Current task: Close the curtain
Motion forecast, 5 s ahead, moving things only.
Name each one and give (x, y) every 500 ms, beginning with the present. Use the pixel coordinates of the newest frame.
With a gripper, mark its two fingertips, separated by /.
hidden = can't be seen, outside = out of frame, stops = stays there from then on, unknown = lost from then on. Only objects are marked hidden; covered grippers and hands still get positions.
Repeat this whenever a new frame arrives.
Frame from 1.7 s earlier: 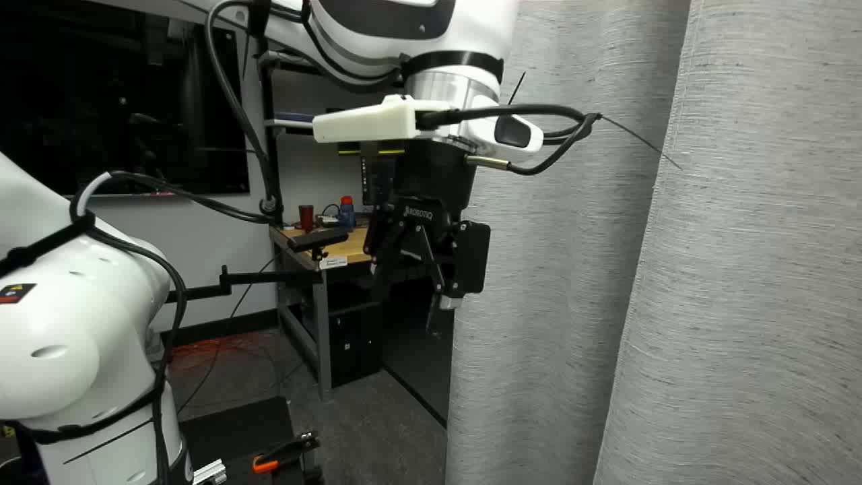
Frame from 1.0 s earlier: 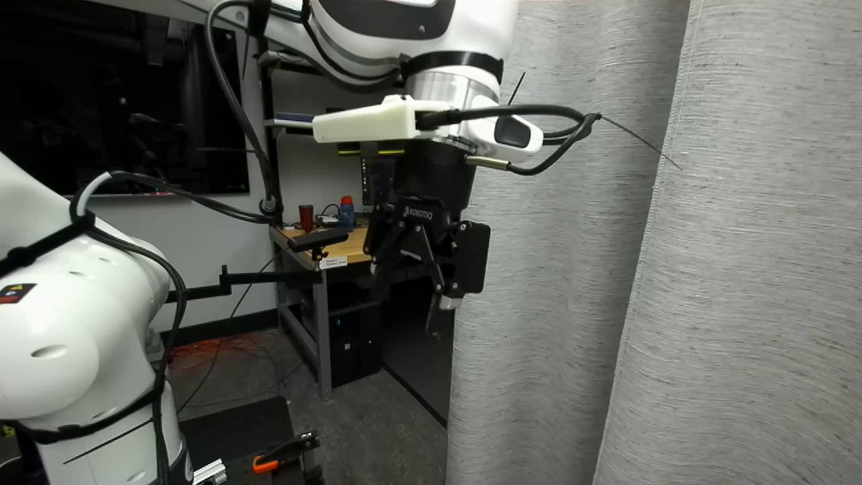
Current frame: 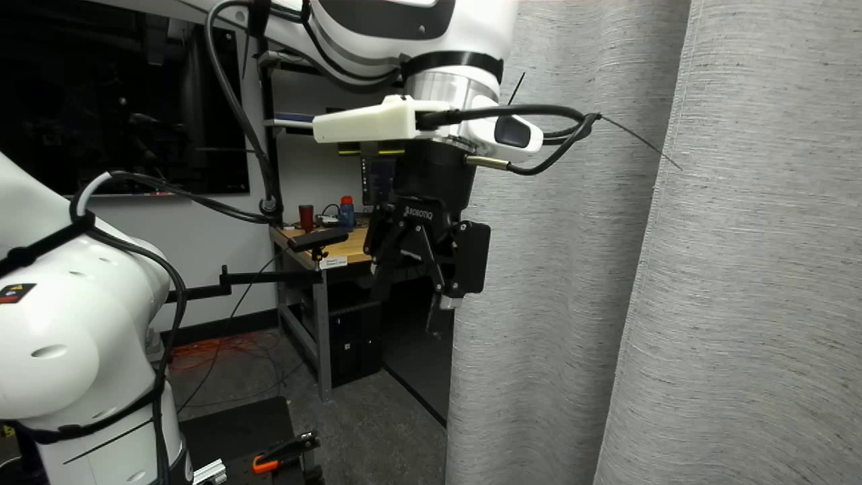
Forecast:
robot gripper: (377, 300)/(435, 335) (390, 287)/(447, 310) (402, 273)/(458, 284) (417, 259)/(471, 261) (433, 244)/(487, 243) (450, 229)/(504, 225) (464, 223)/(515, 218) (473, 229)/(516, 228) (491, 233)/(509, 236) (491, 231)/(497, 234) (479, 225)/(484, 227)

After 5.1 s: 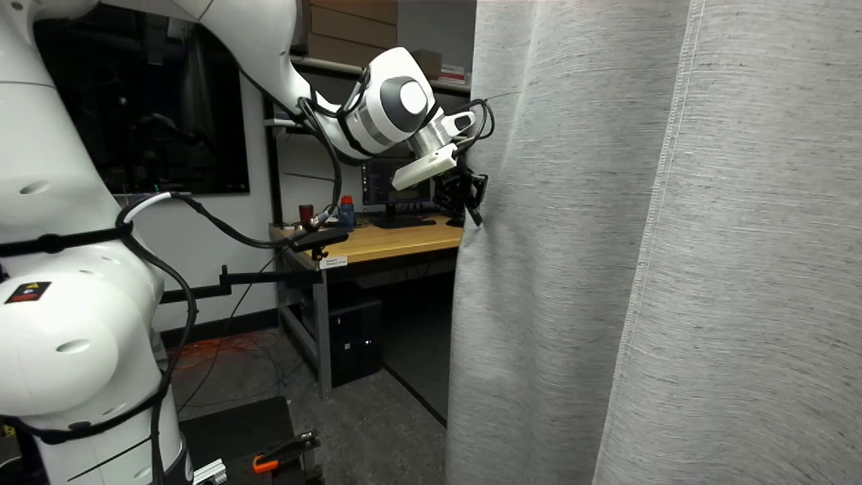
gray curtain: (660, 245) (655, 245) (647, 244) (639, 244) (632, 245) stops
robot gripper: (475, 224)/(481, 225) (465, 218)/(469, 219) (448, 212)/(452, 212) (430, 205)/(434, 205) (419, 201)/(423, 201) (415, 198)/(419, 198) (410, 196)/(414, 196) (406, 193)/(410, 193) (405, 191)/(409, 191) stops

